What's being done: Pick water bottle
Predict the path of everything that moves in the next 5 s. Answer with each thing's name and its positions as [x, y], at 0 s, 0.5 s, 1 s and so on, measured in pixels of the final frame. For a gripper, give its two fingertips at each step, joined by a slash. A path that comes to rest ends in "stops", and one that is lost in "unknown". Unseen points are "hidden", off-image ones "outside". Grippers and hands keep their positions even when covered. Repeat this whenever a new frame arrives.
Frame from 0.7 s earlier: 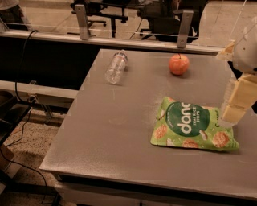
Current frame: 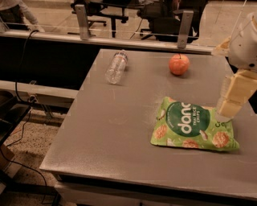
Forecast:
robot gripper: [212, 53]/[220, 121] [193, 46]/[205, 108] [174, 39]/[189, 95] [155, 34]/[174, 84] [135, 35]/[159, 81] [124, 39]/[153, 81] [114, 43]/[149, 79] [105, 47]/[146, 75] [100, 52]/[145, 73] [98, 57]/[142, 72] [101, 63]/[136, 74]

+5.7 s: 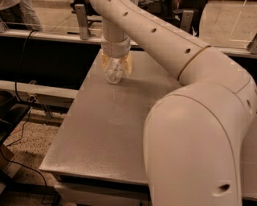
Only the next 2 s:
clear plastic water bottle: [116, 67] [119, 65] [122, 63] [127, 57] [128, 50]
robot gripper: [104, 70]/[128, 76] [107, 69]/[128, 75] [110, 67]/[129, 74] [113, 61]/[133, 70] [114, 54]/[136, 64]

